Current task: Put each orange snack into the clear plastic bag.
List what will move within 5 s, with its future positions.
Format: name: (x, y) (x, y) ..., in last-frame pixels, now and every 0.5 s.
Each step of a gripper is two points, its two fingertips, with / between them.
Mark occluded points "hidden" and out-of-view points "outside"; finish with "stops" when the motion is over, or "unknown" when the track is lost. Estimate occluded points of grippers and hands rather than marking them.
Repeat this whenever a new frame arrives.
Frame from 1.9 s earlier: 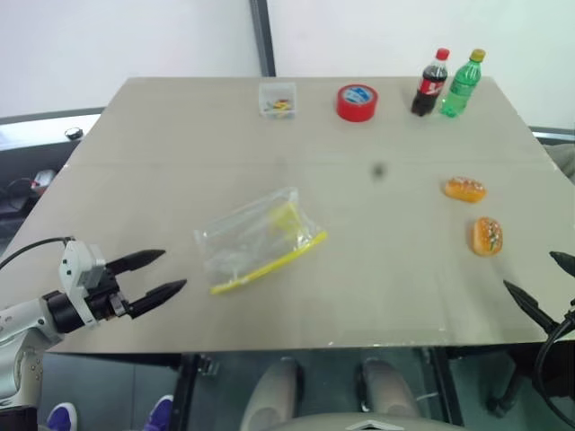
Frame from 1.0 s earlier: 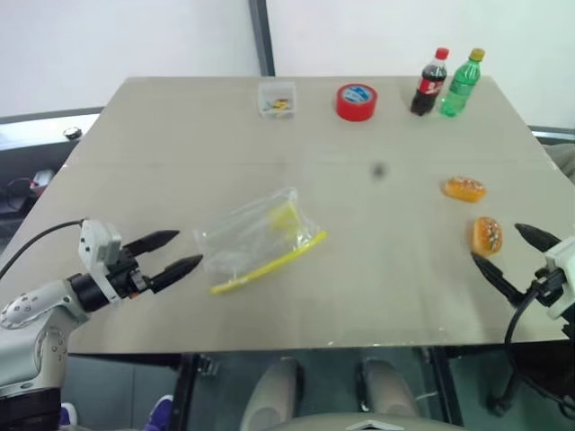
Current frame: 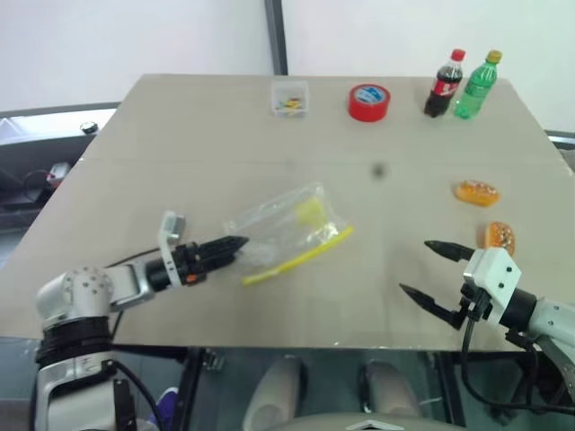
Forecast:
clear zip bag with yellow seal: (287, 233) (323, 223) (330, 217) (336, 212) (332, 198) (314, 182) (307, 180) (308, 177) (304, 179) (298, 182) (296, 186)
orange bun with mixed sprinkles: (499, 241) (498, 242) (494, 239) (491, 237) (489, 235) (491, 234) (485, 233) stops
orange bun with white sprinkles: (476, 193) (476, 195) (472, 193) (469, 191) (466, 189) (467, 187) (462, 185) stops
left gripper: (236, 258)/(249, 239) (283, 235)/(286, 232) (289, 226)/(292, 222) (295, 217)/(297, 213) (274, 207)/(276, 204) (313, 194)/(324, 221) (303, 186)/(316, 210) (305, 192)/(309, 200) (301, 194)/(303, 198) (295, 195)/(297, 200) (295, 200)/(296, 205)
right gripper: (399, 285)/(424, 242) (395, 277)/(423, 237) (388, 253)/(407, 226) (381, 228)/(391, 215) (376, 189)/(380, 184) (353, 175)/(358, 171) (345, 171)/(349, 168) (343, 176)/(346, 172) (333, 181)/(337, 177) (322, 186)/(326, 182) (319, 191)/(324, 186)

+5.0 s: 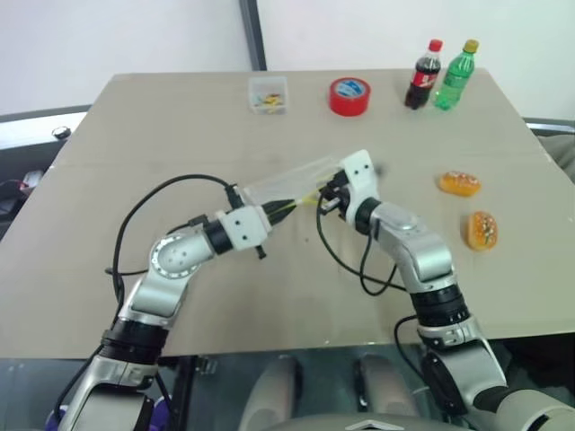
clear zip bag with yellow seal: (296, 186) (301, 192) (289, 177) (300, 176) (319, 182) (315, 182) (309, 189) (307, 202) (310, 197) (310, 192) (307, 189)
orange bun with mixed sprinkles: (482, 230) (481, 229) (487, 232) (483, 230) (460, 220) (372, 196) (352, 200) (338, 205) (330, 203) (327, 200) (326, 199)
left gripper: (295, 200)/(296, 205) (294, 207)/(296, 211) (282, 193)/(285, 198) (286, 188)/(289, 192) (293, 187)/(296, 192) (293, 188)/(296, 193) (296, 197)/(298, 201) (303, 210)/(305, 214) (297, 199)/(299, 204) (291, 189)/(294, 193) (289, 186)/(292, 189)
right gripper: (319, 191)/(324, 186) (322, 203)/(334, 189) (355, 209)/(376, 172) (467, 235)/(507, 221) (450, 228)/(472, 218) (365, 207)/(384, 195) (348, 213)/(364, 199) (329, 219)/(355, 196) (360, 220)/(388, 193) (394, 206)/(424, 178) (435, 190)/(464, 171)

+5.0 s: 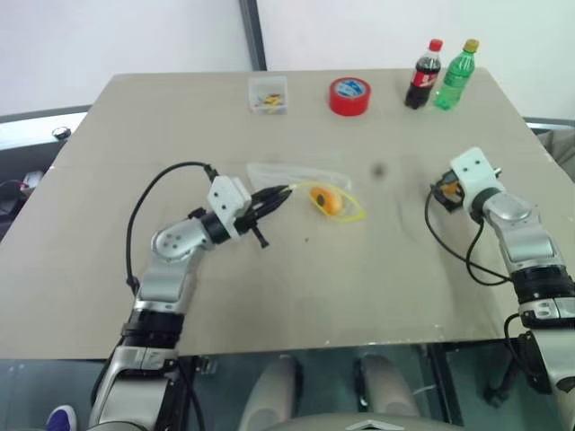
clear zip bag with yellow seal: (307, 189) (304, 191) (302, 190) (299, 195) (285, 195) (287, 196) (293, 191) (299, 186) (311, 179) (322, 170) (314, 150)
orange bun with mixed sprinkles: (326, 199) (324, 200) (323, 199) (323, 202) (308, 195) (309, 193) (315, 186) (321, 180) (333, 185) (344, 186) (332, 171)
orange bun with white sprinkles: (458, 184) (464, 178) (387, 197) (344, 208) (319, 207) (316, 204) (321, 194) (326, 184) (338, 176) (344, 165) (332, 155)
left gripper: (289, 186)/(292, 189) (287, 189)/(291, 193) (285, 187)/(288, 191) (294, 199)/(297, 205) (293, 207)/(296, 212) (280, 201)/(283, 205) (277, 190)/(281, 193) (274, 179)/(278, 182) (282, 162)/(286, 166) (289, 143)/(293, 146) (286, 120)/(290, 123)
right gripper: (435, 190)/(464, 171) (455, 188)/(473, 171) (383, 207)/(400, 190) (344, 220)/(359, 203) (321, 219)/(338, 199) (329, 219)/(352, 190) (341, 204)/(357, 185) (354, 188)/(361, 180) (370, 177)/(374, 172) (386, 157)/(390, 153) (393, 143)/(401, 134)

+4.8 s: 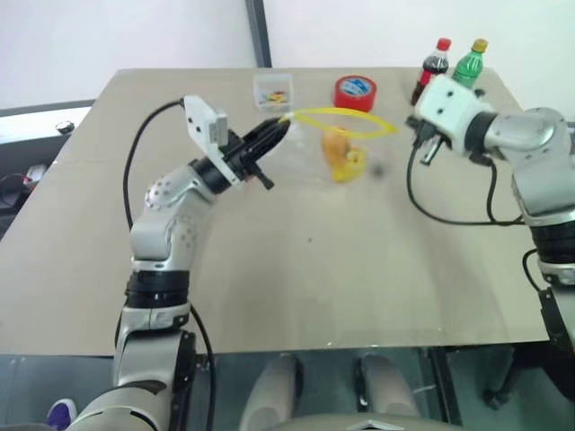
clear zip bag with yellow seal: (324, 147) (298, 155) (282, 158) (278, 162) (272, 168) (271, 167) (282, 161) (295, 154) (294, 157) (289, 161) (287, 161)
orange bun with mixed sprinkles: (345, 165) (312, 179) (294, 183) (291, 181) (285, 185) (283, 186) (289, 182) (301, 178) (303, 181) (295, 185) (293, 184)
orange bun with white sprinkles: (336, 145) (327, 171) (323, 181) (318, 180) (312, 186) (310, 184) (317, 180) (329, 175) (330, 175) (324, 179) (323, 180)
left gripper: (287, 118)/(290, 121) (285, 123)/(289, 126) (281, 127)/(285, 130) (275, 137)/(279, 141) (270, 147)/(274, 151) (269, 147)/(272, 150) (282, 135)/(286, 138) (297, 122)/(300, 125) (287, 126)/(291, 129) (287, 130)/(291, 133) (287, 130)/(290, 134)
right gripper: (406, 123)/(410, 119) (372, 173)/(388, 158) (353, 202)/(376, 183) (343, 206)/(366, 189) (332, 205)/(347, 193) (333, 194)/(337, 190) (365, 163)/(369, 159) (385, 149)/(395, 140) (343, 189)/(360, 174) (335, 194)/(351, 177) (334, 194)/(350, 179)

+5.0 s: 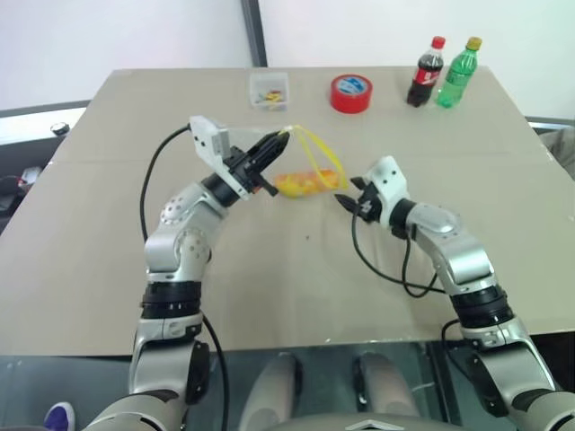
clear zip bag with yellow seal: (287, 161) (305, 153) (323, 145) (337, 147) (333, 189) (331, 191) (332, 191) (332, 191) (332, 190) (326, 184) (324, 172)
orange bun with mixed sprinkles: (293, 184) (319, 171) (346, 158) (366, 153) (361, 180) (362, 183) (362, 183) (362, 183) (362, 183) (350, 185) (340, 182)
orange bun with white sprinkles: (323, 180) (342, 161) (362, 142) (375, 139) (361, 203) (357, 212) (358, 212) (358, 212) (358, 212) (348, 209) (356, 187)
left gripper: (287, 130)/(290, 134) (293, 129)/(296, 133) (299, 128)/(302, 131) (304, 137)/(306, 141) (303, 189)/(305, 193) (308, 197)/(310, 202) (311, 198)/(312, 203) (309, 196)/(311, 202) (308, 196)/(310, 201) (312, 179)/(314, 184) (307, 155)/(310, 160)
right gripper: (334, 194)/(350, 179) (357, 167)/(369, 156) (380, 140)/(387, 133) (397, 136)/(401, 131) (391, 224)/(397, 212) (330, 213)/(340, 189) (313, 205)/(318, 190) (312, 202)/(314, 195) (312, 201)/(313, 196) (335, 191)/(337, 186) (366, 184)/(370, 180)

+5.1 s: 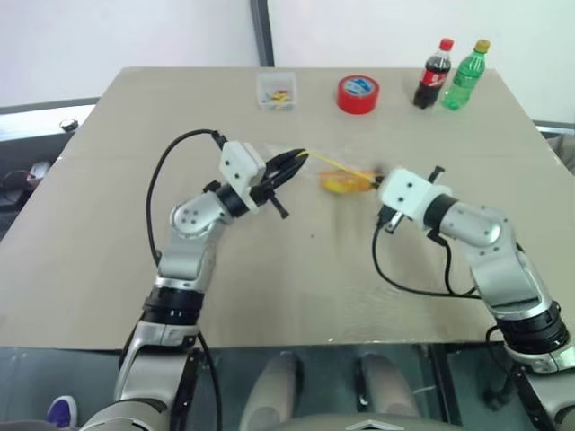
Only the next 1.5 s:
clear zip bag with yellow seal: (323, 169) (336, 159) (344, 189) (349, 214)
orange bun with mixed sprinkles: (339, 181) (359, 175) (366, 186) (370, 194)
orange bun with white sprinkles: (359, 181) (374, 153) (382, 189) (386, 217)
left gripper: (305, 150)/(308, 155) (300, 130)/(304, 135) (298, 178)/(309, 204) (283, 216)/(301, 253)
right gripper: (373, 183)/(376, 179) (399, 143)/(402, 137) (410, 211)/(427, 189) (428, 263)/(457, 232)

